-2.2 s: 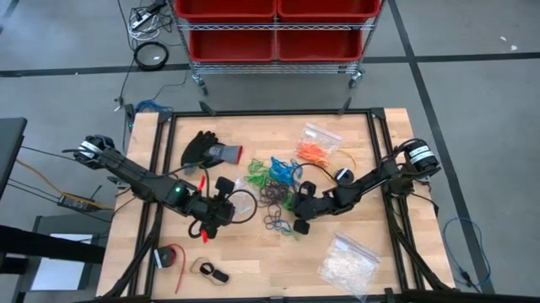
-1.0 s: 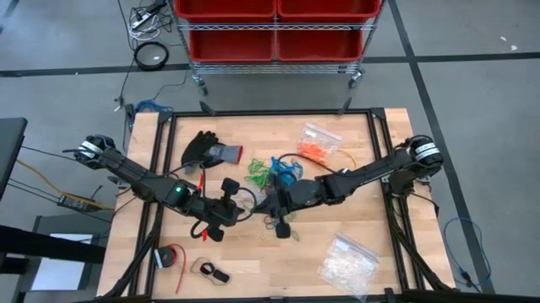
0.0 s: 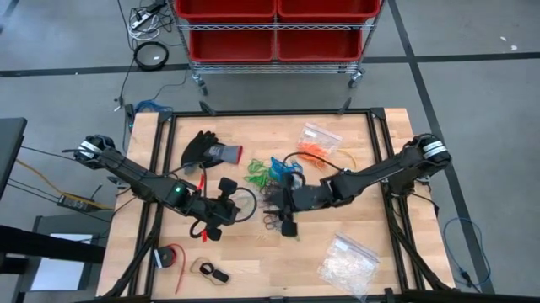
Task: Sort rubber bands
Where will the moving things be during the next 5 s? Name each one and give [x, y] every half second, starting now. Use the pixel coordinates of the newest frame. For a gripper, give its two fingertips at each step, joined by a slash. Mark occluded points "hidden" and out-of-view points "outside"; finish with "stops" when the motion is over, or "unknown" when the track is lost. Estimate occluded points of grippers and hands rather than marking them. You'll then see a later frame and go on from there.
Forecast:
small clear plastic bag: [245, 202] [240, 199] [242, 200] [253, 204] [270, 210] [266, 211] stops
green rubber band: [242, 205] [237, 203] [239, 203] [248, 204] [263, 205] [260, 207] stops
green rubber band: [291, 233] [291, 233] [291, 233] [291, 233] [291, 232] [284, 226] [269, 218] [257, 210] [261, 208] stops
robot's left gripper: [240, 210]/[240, 211] [235, 210]/[235, 210] [236, 210]/[236, 211] [250, 214]/[250, 215] [257, 215]/[257, 216] [250, 214]/[250, 215] stops
robot's right gripper: [264, 212]/[264, 203] [291, 234]/[291, 226] [295, 241]/[295, 234] [293, 234]/[294, 228] [296, 231]/[296, 231] [286, 224]/[286, 224] [258, 198]/[258, 198] [260, 212]/[261, 210] [267, 209]/[268, 202] [296, 212]/[298, 206] [291, 207]/[293, 203]

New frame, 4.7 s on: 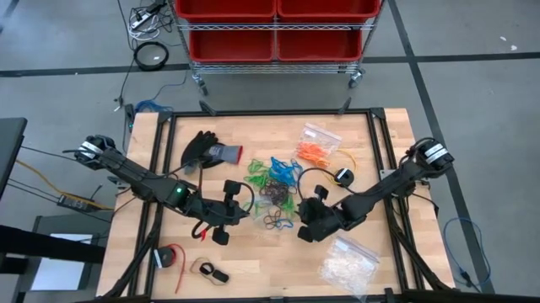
green rubber band: [289, 208] [289, 208] [289, 208] [287, 209] [282, 207] [266, 204] [285, 204] [297, 208] [301, 213] [302, 217] [302, 218]
green rubber band: [290, 213] [290, 213] [290, 213] hidden [283, 209] [269, 207] [287, 207] [298, 210] [301, 215] stops
robot's right gripper: [296, 211]/[297, 206] [292, 208]/[293, 203] [284, 213]/[284, 208] [285, 210]/[285, 210] [283, 206]/[283, 206] [265, 206]/[265, 206] [289, 195]/[289, 195] [301, 207]/[301, 207] [300, 215]/[301, 212] [308, 222]/[310, 216] [304, 229]/[306, 223]

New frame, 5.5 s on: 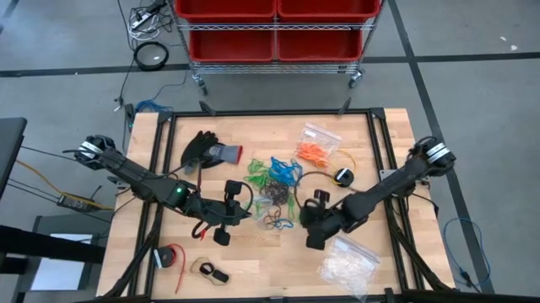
green rubber band: [301, 218] [289, 215] [265, 206] [257, 205] stops
robot's right gripper: [304, 220]/[304, 220] [285, 212]/[285, 212] [253, 199]/[253, 199] [259, 206]/[259, 206] [264, 208]/[265, 199] [297, 213]/[300, 204] [298, 218]/[299, 216] [285, 204]/[285, 204] [295, 215]/[296, 211] [297, 222]/[299, 210] [293, 224]/[295, 214]

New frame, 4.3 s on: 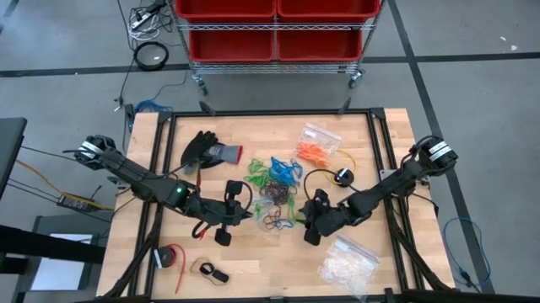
green rubber band: [300, 217] [297, 217] [293, 217] [275, 212] [254, 208] [257, 209] stops
robot's right gripper: [297, 220]/[299, 211] [298, 226]/[299, 213] [298, 219]/[298, 219] [274, 210]/[274, 210] [251, 205]/[251, 204] [257, 211]/[257, 201] [267, 205]/[268, 195] [296, 206]/[299, 196] [288, 211]/[290, 204] [288, 213]/[290, 206] [292, 206]/[292, 206]

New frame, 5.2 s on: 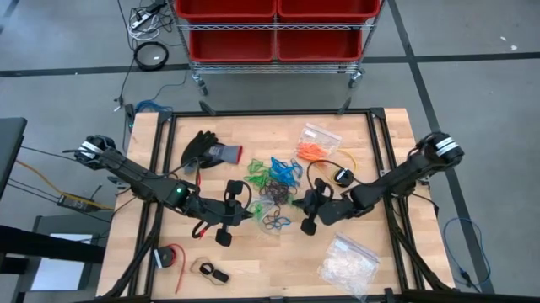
green rubber band: [290, 201] [279, 199] [255, 201] [260, 205] [263, 207] stops
robot's right gripper: [293, 203]/[293, 203] [281, 198]/[281, 198] [255, 198]/[255, 198] [264, 211]/[264, 211] [263, 209]/[263, 205] [268, 208]/[269, 197] [291, 207]/[293, 198] [293, 208]/[295, 203] [293, 207]/[296, 202] [292, 209]/[295, 201] [293, 204]/[293, 204]

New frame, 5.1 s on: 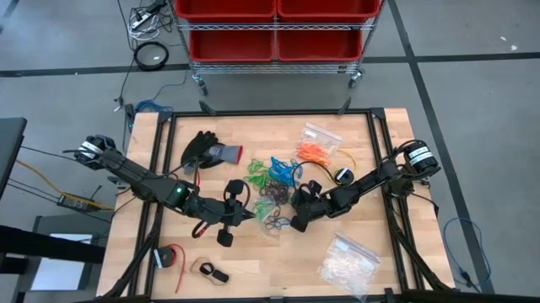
green rubber band: [291, 200] [290, 206] [286, 203] [277, 198] [269, 200] [266, 208] [267, 213] [268, 216] [267, 209] stops
robot's right gripper: [293, 205]/[293, 205] [296, 214]/[296, 214] [288, 210]/[288, 210] [274, 199]/[274, 199] [275, 189]/[275, 189] [260, 209]/[260, 209] [273, 217]/[273, 217] [275, 218]/[275, 217] [271, 212]/[270, 201] [295, 207]/[295, 196] [315, 219]/[318, 209]

